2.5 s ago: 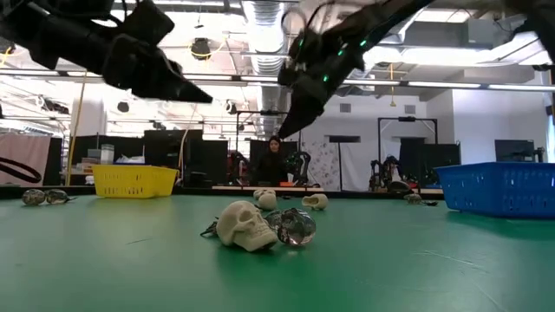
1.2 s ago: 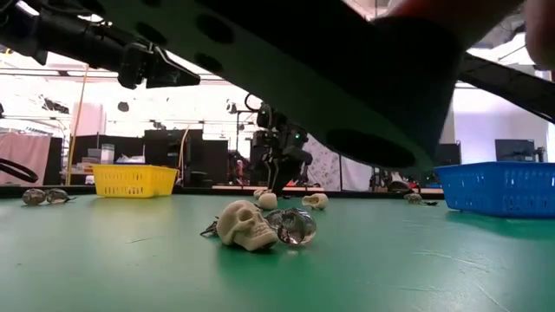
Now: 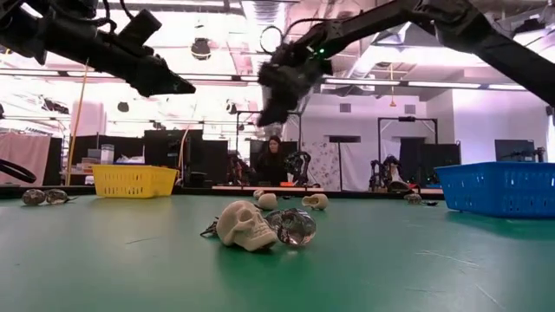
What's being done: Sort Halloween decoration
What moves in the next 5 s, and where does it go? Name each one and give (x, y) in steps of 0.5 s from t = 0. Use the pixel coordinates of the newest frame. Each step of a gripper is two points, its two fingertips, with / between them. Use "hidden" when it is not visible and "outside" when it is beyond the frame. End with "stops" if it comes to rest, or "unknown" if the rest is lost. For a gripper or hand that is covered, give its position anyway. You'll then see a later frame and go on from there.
robot's left gripper: (192, 84)/(196, 88) (190, 96)/(194, 99) (239, 146)/(241, 147) (267, 172)/(268, 174) (264, 183)/(272, 182) (255, 199)/(263, 199) (249, 202)/(254, 202) (235, 177)/(237, 177) (156, 155)/(160, 156) (150, 159)/(161, 162) (229, 135)/(230, 131)
robot's right gripper: (256, 120)/(256, 123) (243, 96)/(244, 100) (310, 87)/(309, 92) (335, 104)/(333, 108) (341, 114)/(339, 117) (342, 115)/(340, 118) (341, 115)/(339, 117) (342, 115)/(340, 118) (337, 124)/(335, 126) (333, 122)/(332, 125) (327, 111)/(325, 115)

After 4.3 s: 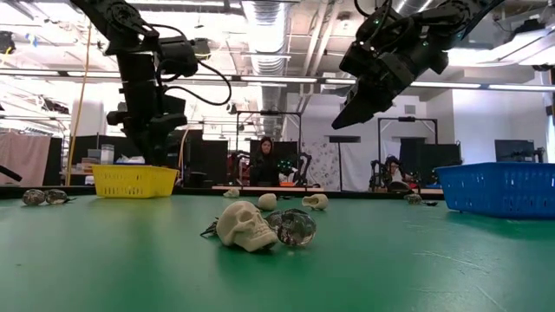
shiny silver skull: (56, 197) (56, 197) (56, 197) (56, 197) (57, 197) (58, 197) (61, 197) (66, 197) (73, 149) hidden hidden
robot's left gripper: (152, 161)/(160, 162) (189, 151)/(196, 151) (196, 159)/(197, 153) (63, 160)/(70, 159) (46, 188)/(57, 189) (42, 200)/(53, 202) (57, 201)/(62, 202) (61, 201)/(65, 202) (86, 157)/(86, 153) outside outside
robot's right gripper: (334, 123)/(332, 126) (330, 117)/(328, 121) (327, 112)/(325, 116) (328, 114)/(326, 117) (328, 114)/(326, 117) (328, 114)/(326, 117) (328, 114)/(326, 117) (328, 114)/(326, 117) (328, 114)/(326, 117) (328, 113)/(326, 117) (314, 75)/(311, 80)

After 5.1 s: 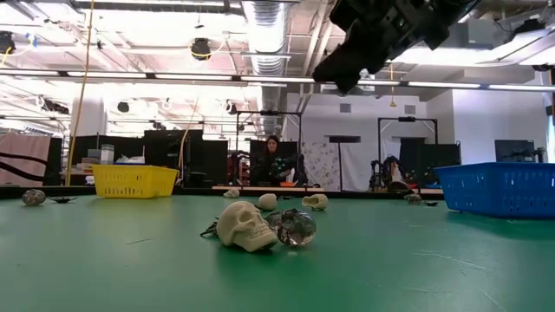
robot's left gripper: outside (166, 37)/(149, 28) (190, 47)/(172, 31) (180, 44)/(157, 29) (180, 44)/(157, 29) (180, 45)/(157, 29) (180, 47)/(157, 31) stops
robot's right gripper: (315, 72)/(312, 78) (429, 90)/(428, 100) outside outside outside outside outside outside outside outside outside

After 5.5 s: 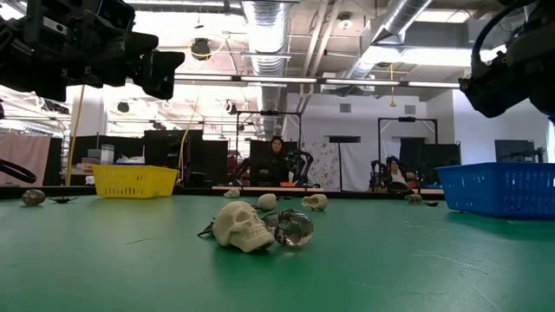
robot's right gripper: outside outside outside outside outside (520, 136)/(520, 134) (498, 142)/(501, 135) (418, 157)/(428, 151) (396, 173)/(410, 170) (405, 200)/(420, 198) (404, 206)/(420, 203)

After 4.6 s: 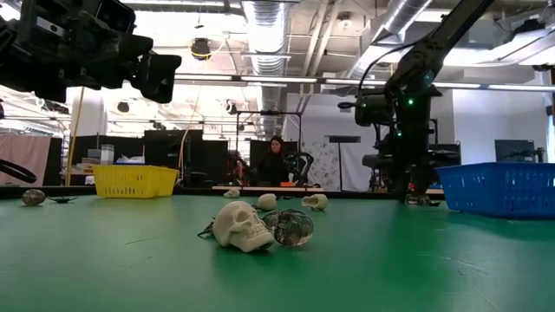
robot's left gripper: (177, 55)/(152, 38) (177, 55)/(152, 39) (177, 55)/(152, 39) (177, 55)/(152, 39) (187, 63)/(168, 48) (190, 66)/(174, 51) (189, 69)/(172, 55) (191, 72)/(175, 60) (193, 68)/(178, 53) (104, 22)/outside outside
robot's right gripper: (403, 202)/(419, 201) (405, 206)/(421, 204) (412, 207)/(424, 205) (394, 196)/(403, 194) (269, 102)/(276, 109) outside outside outside outside outside outside

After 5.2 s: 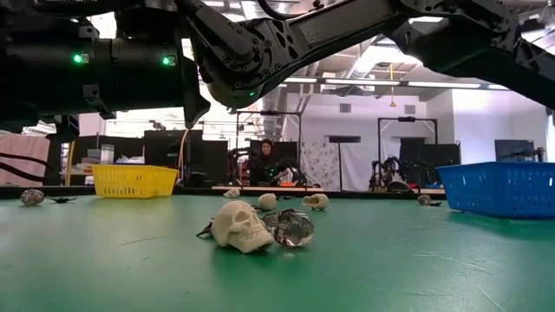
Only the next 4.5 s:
hollow white skull: (316, 202) (316, 202) (316, 202) (316, 202) (316, 202) (316, 202) (316, 202) (316, 202) (318, 201) (327, 203)
robot's left gripper: outside outside outside outside outside outside (115, 29)/(76, 26) (185, 52)/(172, 52) (200, 88)/(196, 89) (200, 91)/(197, 89)
robot's right gripper: outside outside outside outside outside (5, 87)/(46, 114) (308, 147)/(297, 148) (311, 184)/(314, 183) (306, 198)/(314, 195) (313, 217)/(316, 214)

